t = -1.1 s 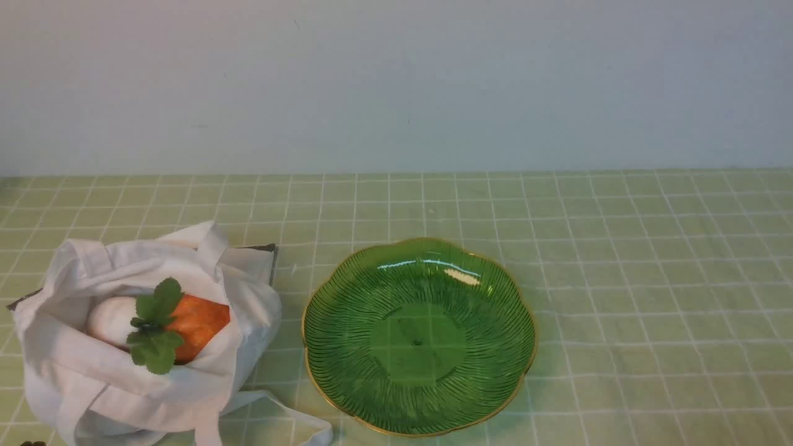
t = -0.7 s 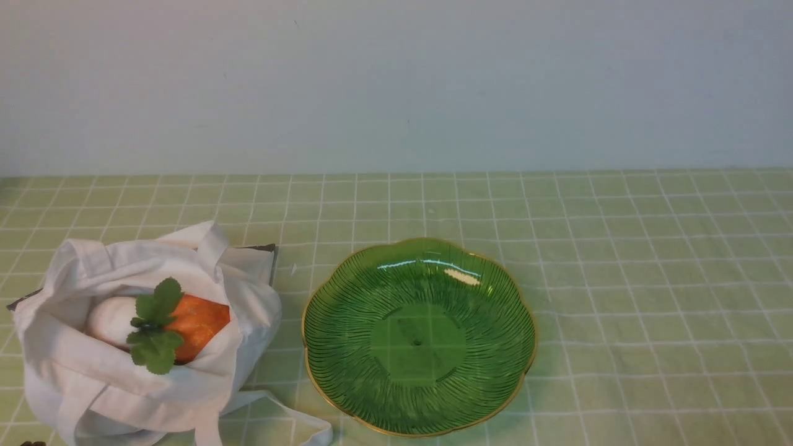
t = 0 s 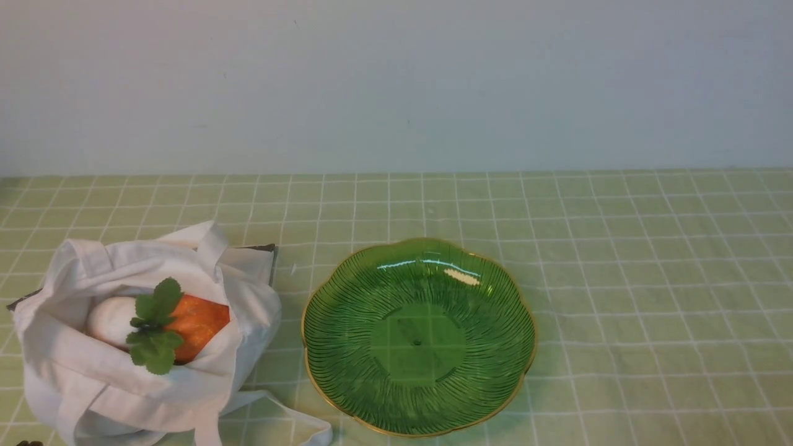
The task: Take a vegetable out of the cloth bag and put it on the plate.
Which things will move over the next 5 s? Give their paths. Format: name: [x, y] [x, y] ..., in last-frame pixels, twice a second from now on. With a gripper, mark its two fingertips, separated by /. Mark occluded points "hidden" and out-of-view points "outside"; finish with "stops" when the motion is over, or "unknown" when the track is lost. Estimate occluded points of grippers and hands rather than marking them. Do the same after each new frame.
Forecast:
white radish with green leaves: [134, 325] [134, 325] [134, 325] [134, 325] [134, 325] [132, 327] [142, 307] [194, 269] [392, 264] [399, 324] [401, 325]
robot's left gripper: outside [2, 383]/[2, 383] [31, 285]/[31, 285] [112, 318]/[112, 318] [100, 302]/[147, 311] [132, 302]/[170, 316] [133, 287]/[133, 287] [168, 215]/[168, 215] [386, 202]/[386, 202] [380, 235]/[408, 237] [329, 182]/[334, 184]

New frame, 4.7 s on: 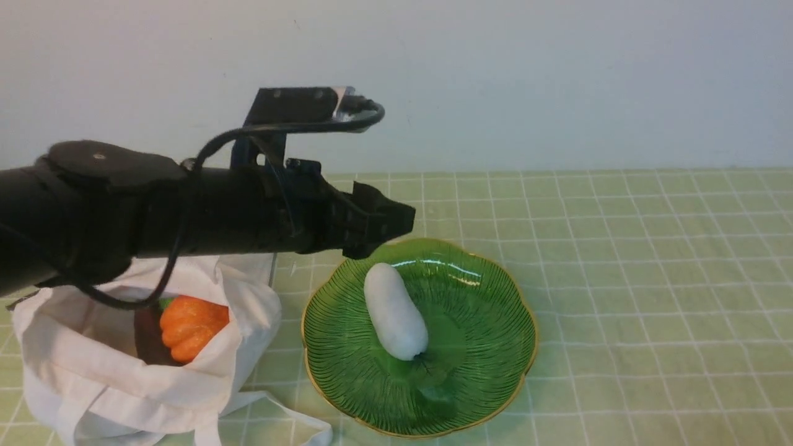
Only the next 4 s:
robot's left gripper: [373, 210]/[413, 217] [171, 177]/[171, 177] outside outside outside stops

